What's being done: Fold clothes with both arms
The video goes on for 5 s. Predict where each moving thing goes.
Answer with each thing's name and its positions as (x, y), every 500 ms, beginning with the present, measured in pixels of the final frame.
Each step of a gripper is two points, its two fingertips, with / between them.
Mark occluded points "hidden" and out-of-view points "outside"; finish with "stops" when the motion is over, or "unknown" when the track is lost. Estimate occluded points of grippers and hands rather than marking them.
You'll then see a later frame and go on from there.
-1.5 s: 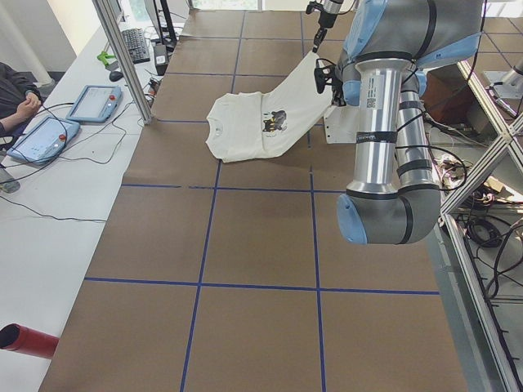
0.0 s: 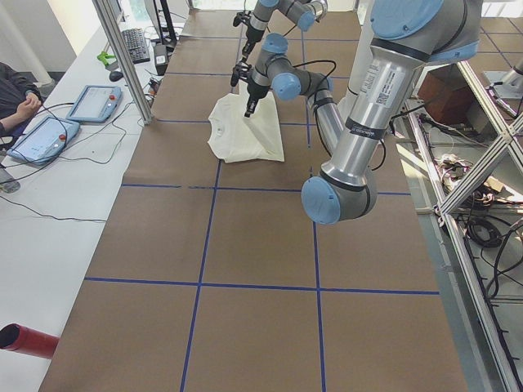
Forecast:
robot's left gripper: (248, 115)/(248, 115) (228, 134)/(228, 134) (218, 147)/(218, 147) (219, 149)/(219, 149) (218, 149)/(219, 148) (220, 145)/(226, 134) (256, 148)/(261, 132) (272, 154)/(274, 141) (275, 160)/(276, 147) (277, 160)/(278, 151) (277, 160)/(278, 151)
robot's right gripper: (246, 60)/(246, 60) (230, 76)/(230, 76) (224, 85)/(224, 85) (220, 86)/(221, 85) (219, 87)/(220, 85) (215, 87)/(220, 79) stops

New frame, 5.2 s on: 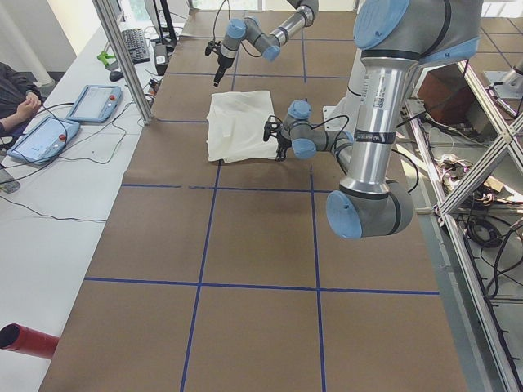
cream T-shirt: (242, 127) (241, 127) (238, 128) (224, 138) (216, 143) (212, 146) (208, 148) (208, 148) (208, 148) (208, 148) (212, 143)
robot's left gripper: (277, 161)/(278, 152) (277, 157)/(277, 156) (264, 159)/(264, 159) (208, 171)/(209, 170) (164, 168)/(164, 167) (160, 169)/(167, 161) (170, 169)/(181, 155) stops
robot's right gripper: (216, 87)/(222, 77) (217, 87)/(222, 77) (217, 87)/(222, 77) (217, 87)/(222, 77) (217, 87)/(222, 77) (217, 89)/(223, 81) (213, 104)/(220, 97) (212, 118)/(219, 112) (215, 122)/(221, 116) (217, 123)/(222, 118) (219, 121)/(219, 120)

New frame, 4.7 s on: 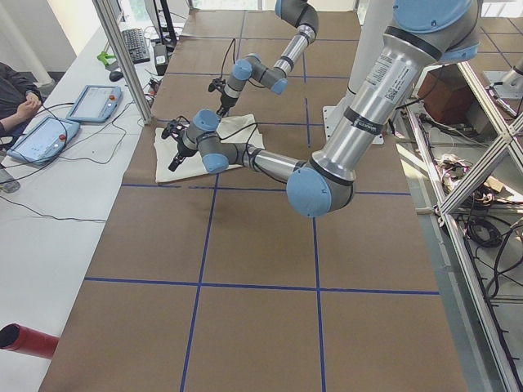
cream T-shirt: (208, 148) (214, 141) (221, 134) (226, 128) stops
robot's right gripper: (218, 122)/(220, 119) (220, 119)/(220, 119) (236, 108)/(236, 107) (247, 107)/(249, 103) (248, 108)/(252, 103) (242, 112)/(245, 107) (241, 113)/(243, 109) (242, 111)/(242, 111) (242, 108)/(242, 108) (245, 102)/(245, 102) (243, 101)/(245, 97)

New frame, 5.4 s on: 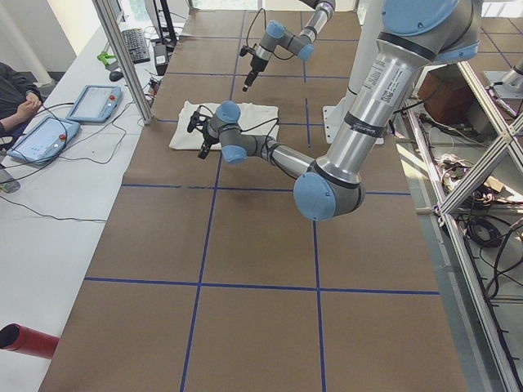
robot's left gripper: (196, 157)/(204, 141) (251, 143)/(253, 124) (273, 144)/(271, 131) (273, 150)/(271, 138) (273, 152)/(271, 141) (273, 152)/(272, 140) (273, 151)/(272, 140) (273, 149)/(272, 142) (272, 145)/(272, 144) stops
robot's right gripper: (244, 93)/(248, 88) (251, 84)/(257, 80) (254, 83)/(260, 81) (254, 84)/(260, 81) (254, 84)/(260, 81) (254, 84)/(260, 81) (254, 84)/(260, 81) (254, 84)/(260, 81) (254, 85)/(260, 82) (255, 87)/(262, 85) (262, 98)/(272, 95)

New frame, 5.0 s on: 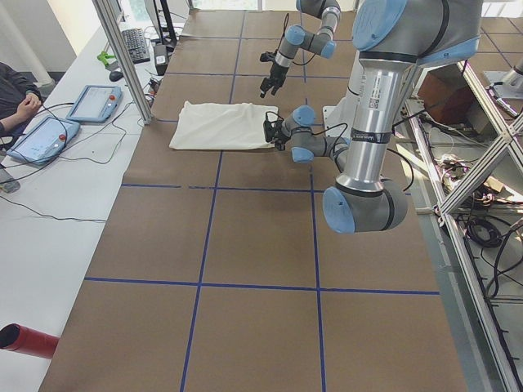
robot's right gripper: (261, 97)/(271, 95) (266, 107)/(276, 105) (264, 113)/(274, 110) stops

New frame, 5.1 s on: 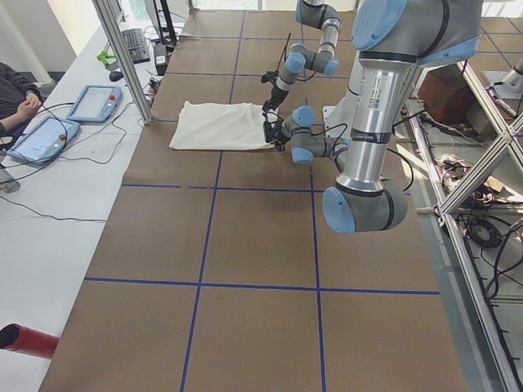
robot's left gripper: (272, 143)/(272, 142) (272, 143)/(272, 142) (272, 143)/(272, 142) (272, 143)/(272, 142) (272, 144)/(272, 143) (272, 144)/(272, 143) (272, 144)/(272, 143) (272, 143)/(272, 143) (272, 143)/(272, 142) (272, 141)/(272, 141) (274, 130)/(274, 130)
robot's right gripper: (264, 117)/(273, 111) (263, 118)/(271, 113) (267, 117)/(267, 117) (265, 116)/(268, 114) (263, 116)/(272, 109) (263, 117)/(272, 109) (263, 117)/(271, 110) (264, 117)/(269, 113) (263, 116)/(266, 113) (263, 114)/(264, 114) (265, 104)/(265, 104)

